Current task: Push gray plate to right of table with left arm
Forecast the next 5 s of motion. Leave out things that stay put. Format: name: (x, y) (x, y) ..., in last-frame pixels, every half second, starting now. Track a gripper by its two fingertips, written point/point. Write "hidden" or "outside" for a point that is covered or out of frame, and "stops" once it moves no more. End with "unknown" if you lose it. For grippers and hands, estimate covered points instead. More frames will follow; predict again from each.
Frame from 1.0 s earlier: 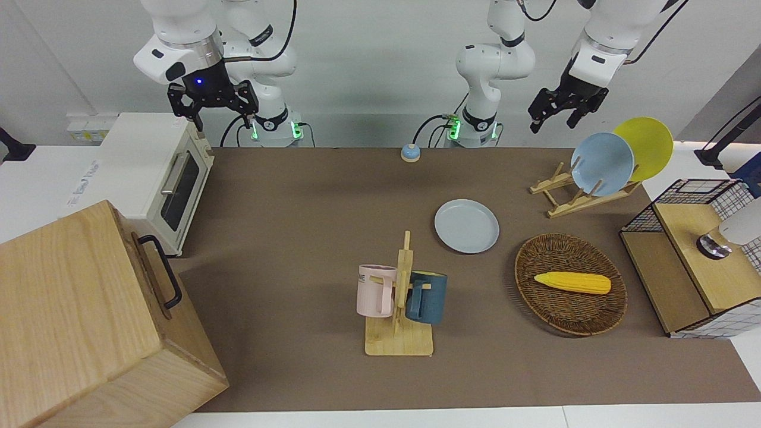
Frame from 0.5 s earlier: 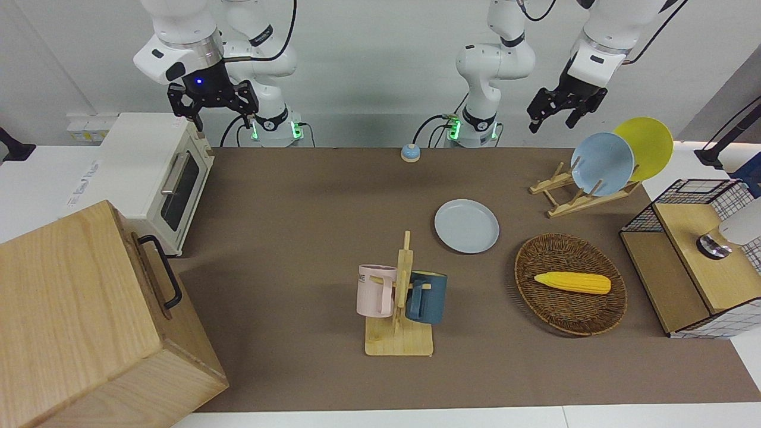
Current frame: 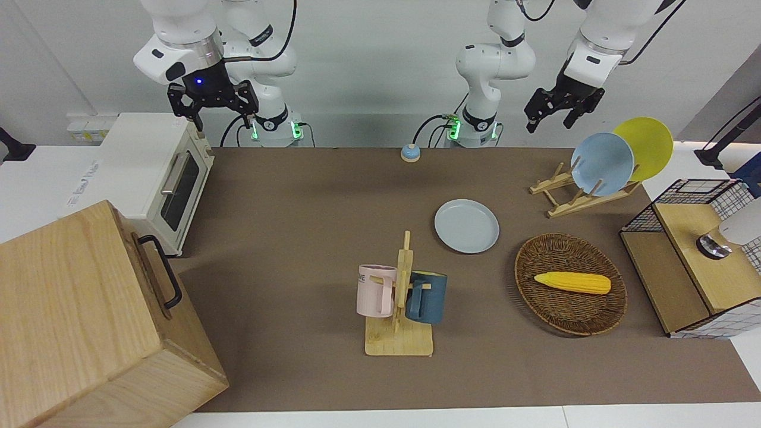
gray plate: (466, 226) (466, 226) (466, 226) (466, 226) (466, 226) (466, 226) (466, 226) (463, 221) (448, 219) (407, 217) (381, 214)
right gripper: (529, 132)/(566, 127) (531, 134)/(568, 129) (520, 154)/(555, 149) (511, 182)/(542, 177) (501, 196)/(530, 191) (491, 206)/(516, 201) (485, 214)/(496, 211) (486, 218)/(490, 215) (473, 215)/(477, 214) (431, 212)/(434, 211) (405, 209)/(408, 208)

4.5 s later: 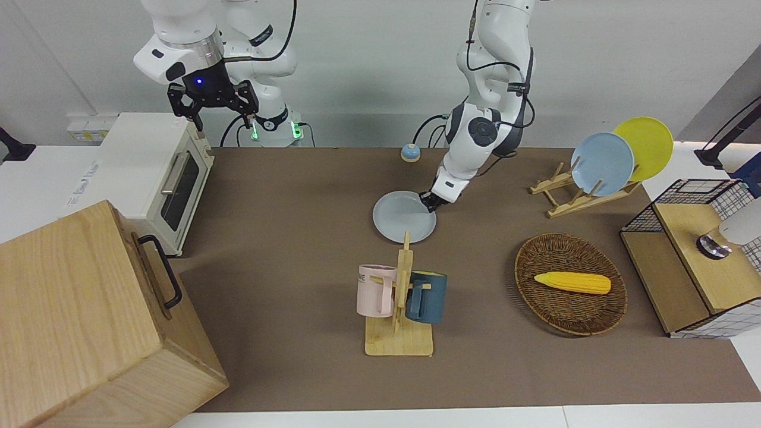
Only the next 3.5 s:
gray plate: (404, 216) (379, 214) (354, 212) (338, 210) stops
right gripper: (428, 212)/(432, 210) (403, 208)/(407, 207) (378, 205)/(382, 204) (368, 203)/(376, 202) (387, 203)/(408, 202) (410, 200)/(443, 200) (458, 187)/(494, 187) (483, 164)/(521, 164)

